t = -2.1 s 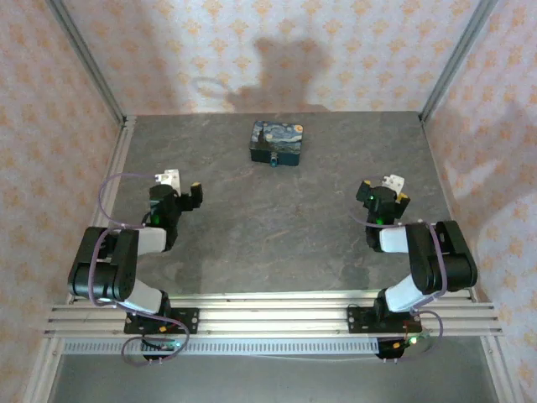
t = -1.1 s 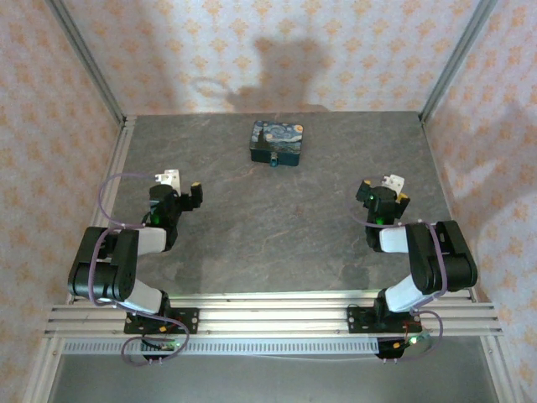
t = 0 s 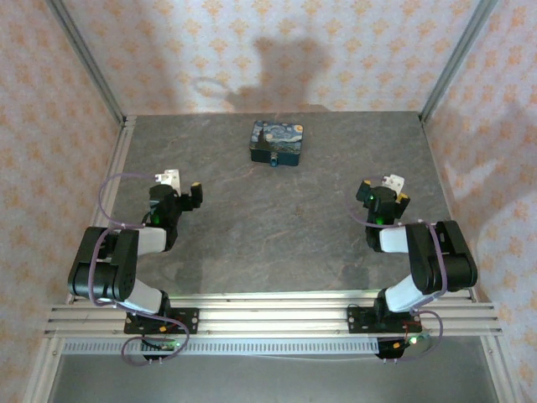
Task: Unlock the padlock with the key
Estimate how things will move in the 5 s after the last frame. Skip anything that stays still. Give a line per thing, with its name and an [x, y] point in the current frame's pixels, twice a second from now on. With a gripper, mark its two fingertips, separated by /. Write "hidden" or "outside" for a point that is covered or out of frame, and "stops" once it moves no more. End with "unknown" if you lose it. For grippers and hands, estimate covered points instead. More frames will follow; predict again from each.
small keys on a ring: [298, 212] [298, 212] [298, 212] [298, 212] [298, 212] [298, 212] [297, 212] [297, 212] [287, 209] [276, 206] [261, 197]
robot's left gripper: [166, 186]/[194, 184] [154, 171]/[185, 167] [185, 209]/[205, 206] [204, 229]/[221, 227] [209, 229]/[226, 227] [209, 231]/[226, 229] [210, 230]/[227, 228] [210, 229]/[227, 228] [221, 212]/[236, 211] [233, 199]/[245, 198] [246, 187]/[254, 189]
robot's right gripper: [371, 183]/[398, 193] [375, 173]/[403, 185] [332, 196]/[347, 201] [300, 207]/[308, 208] [297, 207]/[302, 207] [296, 211]/[301, 211] [295, 210]/[299, 211] [295, 210]/[296, 210] [290, 209]/[291, 209] [278, 201]/[278, 201] [265, 198]/[265, 198]

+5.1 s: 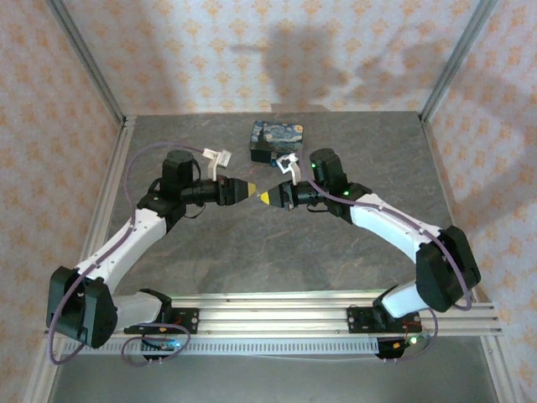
small keys on a ring: [258, 196] [256, 194] [255, 193] [254, 193] [251, 193] [249, 193] [251, 200] [252, 204] [250, 204] [250, 196] [249, 186]
robot's left gripper: [248, 186]/[255, 188] [253, 184]/[257, 185] [253, 184]/[257, 185] [255, 186]/[256, 186] [250, 187]/[250, 187] [247, 184]/[247, 184] [252, 193]/[252, 193] [253, 196]/[253, 196] [254, 195]/[254, 195] [239, 179]/[245, 182] [241, 180]/[244, 182]
robot's right gripper: [263, 197]/[263, 197] [260, 197]/[260, 197] [259, 196]/[259, 196] [259, 194]/[259, 194] [260, 190]/[264, 189] [265, 195]/[271, 191] [255, 203]/[259, 198] [253, 205]/[254, 204] [253, 204]/[253, 204] [254, 199]/[255, 199] [252, 189]/[252, 189]

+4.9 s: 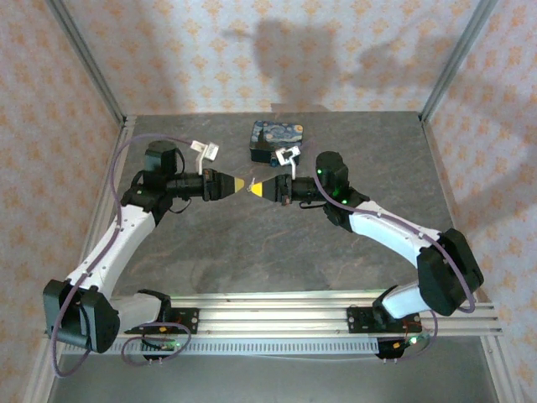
small keys on a ring: [250, 186] [248, 188] [248, 188] [248, 188] [249, 191] [249, 194] [249, 199] [248, 203] [246, 203] [245, 202] [247, 196]
robot's left gripper: [239, 181]/[243, 183] [247, 184]/[249, 186] [248, 186]/[249, 187] [248, 187]/[248, 187] [247, 187]/[247, 187] [247, 189]/[247, 189] [247, 197]/[247, 197] [246, 201]/[246, 201] [245, 201]/[245, 201] [244, 199]/[244, 199] [222, 189]/[234, 192]

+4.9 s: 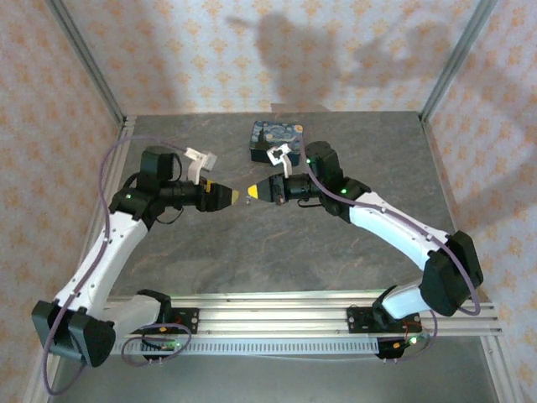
small keys on a ring: [248, 199] [243, 186] [241, 174] [241, 175] [241, 176] [242, 177] hidden hidden hidden hidden hidden
blue Starry Night tin box: [276, 144] [276, 144] [276, 144] [276, 144] [276, 144] [276, 144] [276, 144] [276, 144] [274, 143] [275, 153] [272, 184]
small teal padlock: hidden hidden hidden hidden hidden hidden hidden [274, 162] [273, 161] [276, 172] [274, 206]
robot's left gripper: [227, 189]/[237, 194] [223, 173]/[230, 174] [234, 171]/[238, 173] [237, 173]/[240, 174] [241, 175]/[241, 175] [240, 178]/[240, 178] [237, 175]/[237, 175] [229, 146]/[229, 146] [240, 138]/[240, 138] [246, 157]/[246, 157] [241, 188]/[241, 188]
robot's right gripper: [250, 191]/[250, 191] [245, 174]/[246, 174] [242, 164]/[242, 164] [242, 165]/[243, 165] [242, 166]/[242, 166] [242, 168]/[242, 168] [271, 158]/[284, 161] [295, 142]/[309, 149] [290, 139]/[303, 145] [290, 150]/[301, 155] [287, 182]/[299, 186]

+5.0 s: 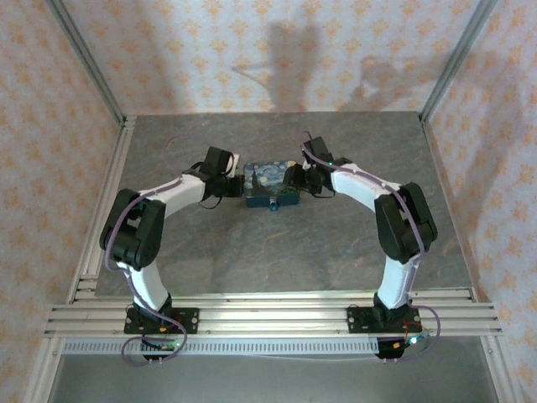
small keys on a ring: hidden hidden hidden hidden hidden hidden [237, 226] [241, 220] [246, 214] [251, 211] [254, 206]
blue Starry Night tin box: [272, 184] [266, 194] [266, 194] [266, 191] [267, 188] [267, 185] [267, 183] stops
small teal padlock: [274, 206] [259, 215] hidden hidden hidden hidden hidden hidden [259, 199] [260, 196] [261, 191]
robot's left gripper: [241, 187]/[241, 187] [225, 188]/[225, 188] [206, 199]/[207, 199] [205, 213]/[205, 213] [210, 215]/[210, 215] [212, 214]/[212, 214] [231, 223]/[231, 223] [238, 223]/[238, 223] [244, 218]/[244, 218] [248, 212]/[248, 212] [251, 207]/[251, 207]
robot's right gripper: [287, 181]/[299, 185] [282, 195]/[296, 200] [277, 205]/[291, 207] [254, 216]/[267, 216] [260, 207]/[272, 208] [264, 204]/[272, 204] [262, 204]/[267, 204] [258, 203]/[263, 203] [256, 203]/[260, 204] [257, 199]/[261, 200] [258, 195]/[262, 197]

